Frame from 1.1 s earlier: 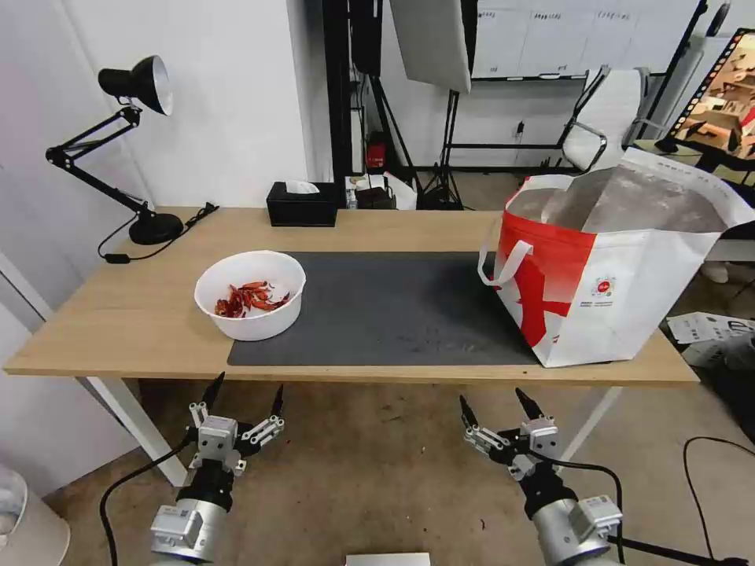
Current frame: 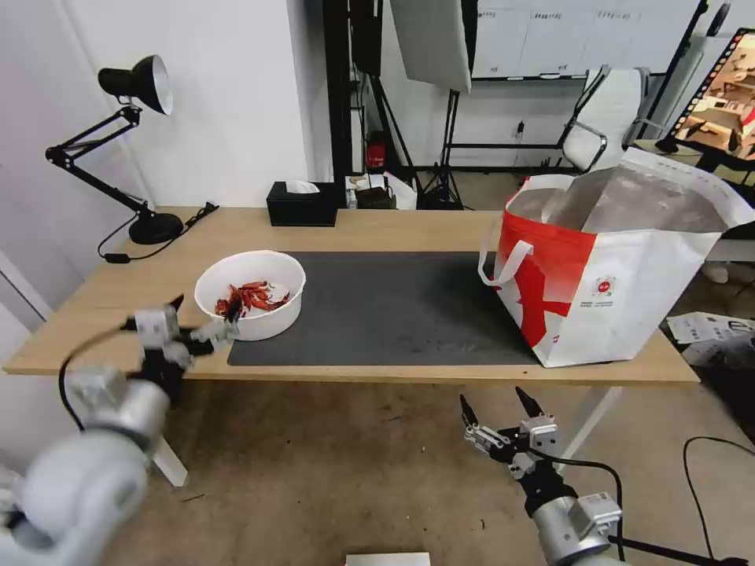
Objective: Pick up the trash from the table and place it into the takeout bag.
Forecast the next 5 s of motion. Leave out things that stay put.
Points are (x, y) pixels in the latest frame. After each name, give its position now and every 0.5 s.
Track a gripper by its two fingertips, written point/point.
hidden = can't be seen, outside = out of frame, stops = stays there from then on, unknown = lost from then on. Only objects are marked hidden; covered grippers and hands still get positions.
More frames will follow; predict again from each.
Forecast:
white bowl of red shell scraps: (250, 295) (250, 295) (250, 295) (251, 295) (251, 295) (271, 260) (305, 221) (424, 150) (529, 136) (583, 151) (579, 172)
robot's left gripper: (180, 300)/(239, 302) (176, 277)/(223, 270) (176, 290)/(221, 283) (194, 300)/(226, 287) (208, 300)/(217, 297) (222, 273)/(223, 273) (252, 196)/(252, 196) (363, 138)/(364, 138) (490, 119)/(491, 119) (518, 123)/(518, 123) (531, 153)/(531, 153)

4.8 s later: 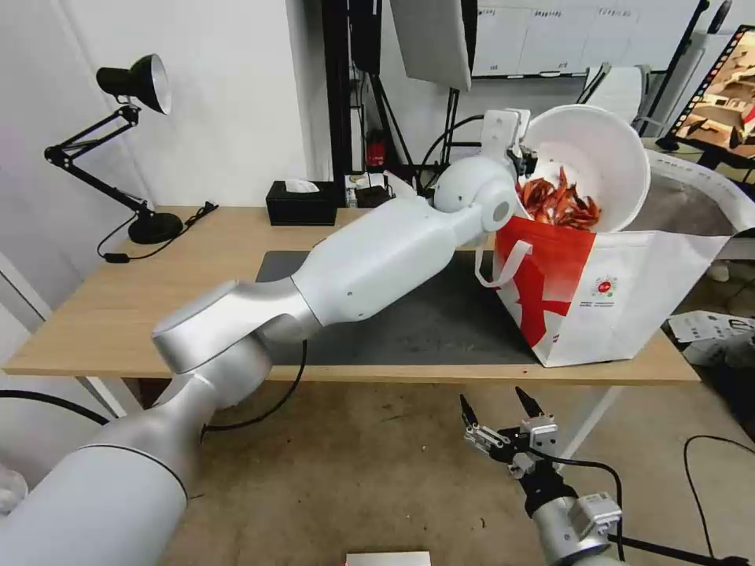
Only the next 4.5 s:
robot's left gripper: (519, 145)/(519, 145) (536, 176)/(536, 176) (531, 196)/(548, 200) (490, 171)/(538, 180) (361, 170)/(415, 183) (268, 253)/(322, 267) (226, 326)/(283, 335) (202, 365)/(264, 371) (199, 376)/(262, 377) (200, 375)/(262, 377)

